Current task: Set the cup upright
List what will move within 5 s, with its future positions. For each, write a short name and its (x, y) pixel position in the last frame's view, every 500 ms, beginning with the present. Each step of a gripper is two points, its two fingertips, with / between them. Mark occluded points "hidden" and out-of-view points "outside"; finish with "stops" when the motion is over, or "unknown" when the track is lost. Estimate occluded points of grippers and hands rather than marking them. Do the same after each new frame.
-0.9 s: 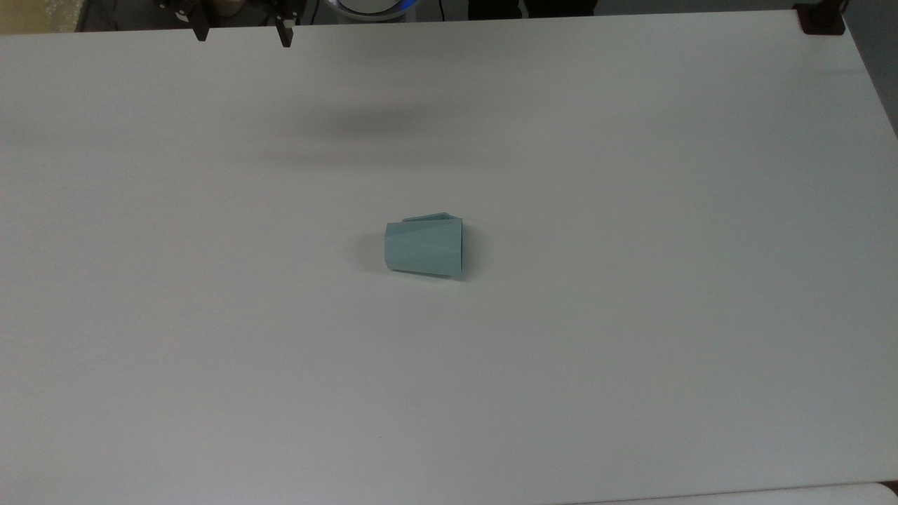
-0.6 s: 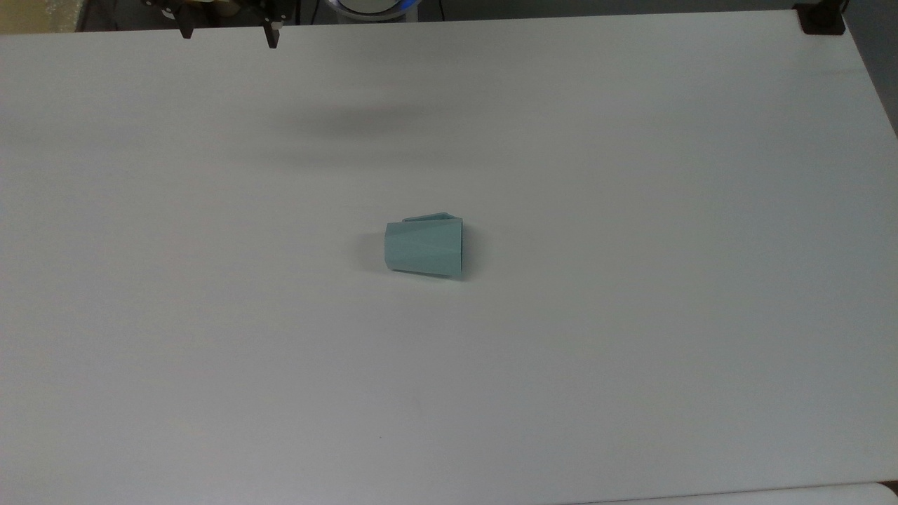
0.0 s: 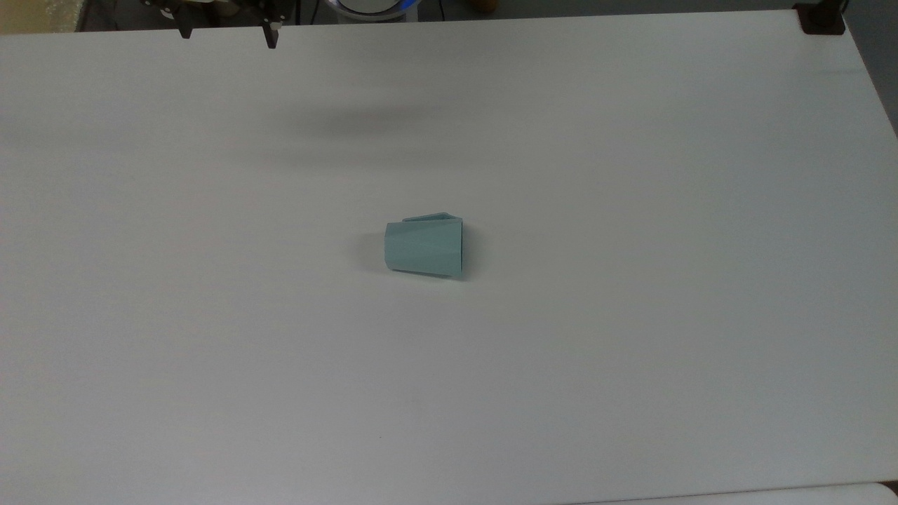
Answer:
black two-finger gripper: (185, 36)/(272, 46) (277, 62)/(368, 83) (377, 110)/(453, 140) (462, 151)/(515, 183) (462, 188)/(501, 217) (439, 209)/(476, 235) (420, 222)/(450, 244) (420, 237)/(434, 249) (418, 244)/(427, 251) (404, 240)/(413, 247) (410, 232)/(419, 239)

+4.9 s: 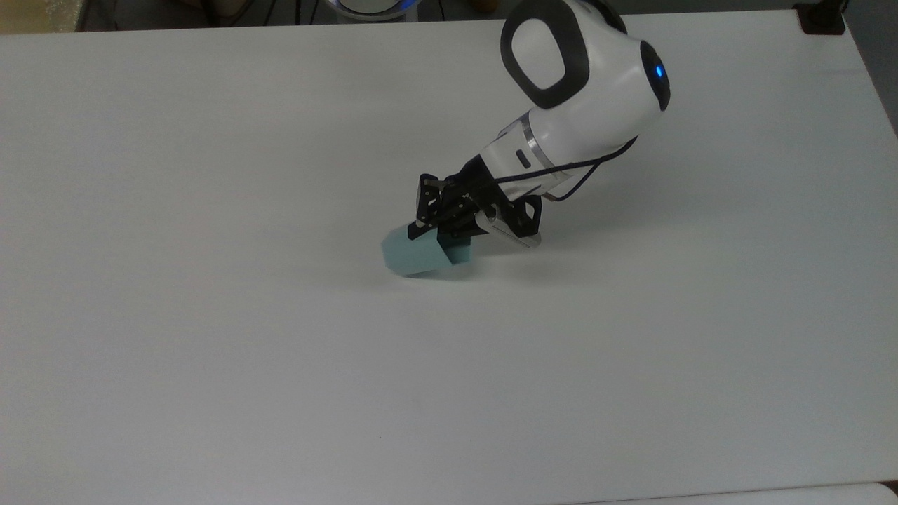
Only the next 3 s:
teal hexagonal cup: (427, 245) (428, 236) (381, 192) (343, 164) (329, 167) stops
black two-finger gripper: (411, 233)/(420, 240) (404, 225)/(415, 232) (351, 181)/(360, 187) (309, 154)/(317, 158) (296, 159)/(305, 164) (275, 138)/(315, 152) (228, 88)/(300, 105)

